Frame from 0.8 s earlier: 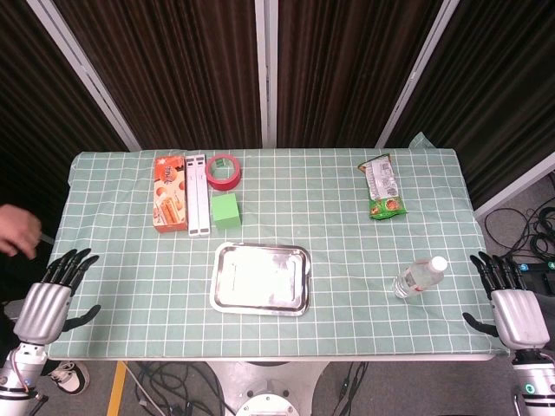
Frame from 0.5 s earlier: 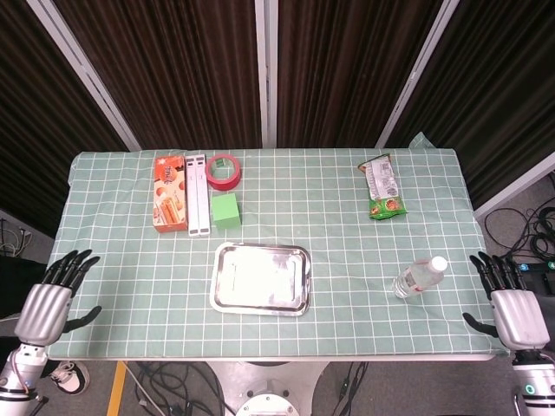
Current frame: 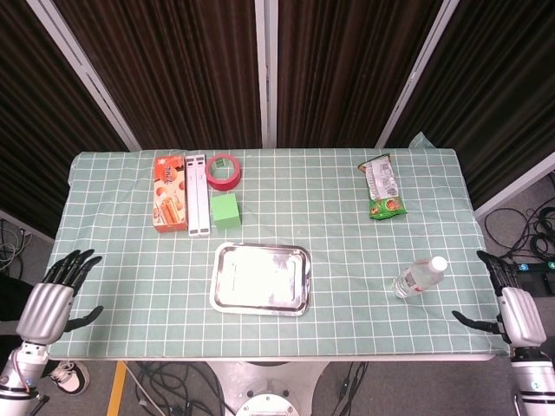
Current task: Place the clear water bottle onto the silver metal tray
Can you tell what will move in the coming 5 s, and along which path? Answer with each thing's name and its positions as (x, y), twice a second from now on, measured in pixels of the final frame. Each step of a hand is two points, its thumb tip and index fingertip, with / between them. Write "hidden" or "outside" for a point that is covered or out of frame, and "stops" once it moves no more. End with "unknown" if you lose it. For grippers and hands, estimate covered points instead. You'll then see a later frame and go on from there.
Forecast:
clear water bottle: (419, 277) (419, 277) (419, 277) (418, 277) (410, 264) (388, 248) (364, 243) (364, 246) (341, 242) (344, 243) (338, 245)
right robot hand: (453, 312)/(477, 252) (430, 297)/(448, 247) (404, 296)/(410, 253) (403, 282)/(406, 261) (393, 267)/(394, 253) (368, 253)/(371, 240) (344, 249)/(346, 235) (345, 252)/(347, 238) (321, 249)/(323, 236) (324, 251)/(325, 238) (319, 252)/(320, 239)

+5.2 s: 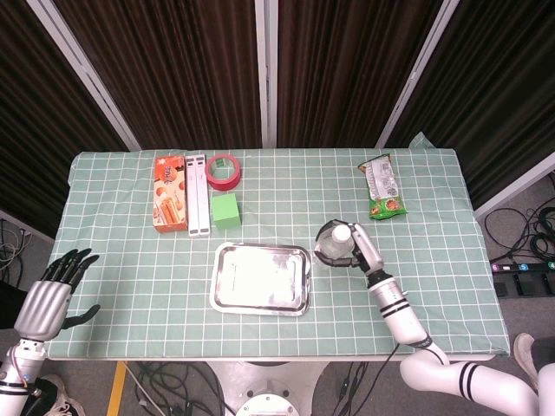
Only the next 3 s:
clear water bottle: (334, 245) (312, 253) (289, 265) (282, 272) stops
right robot hand: (315, 252)/(316, 239) (295, 260)/(297, 246) (272, 271)/(274, 254) (266, 280)/(266, 260) (267, 289)/(258, 259) (309, 295)/(298, 235) (405, 284)/(395, 228)

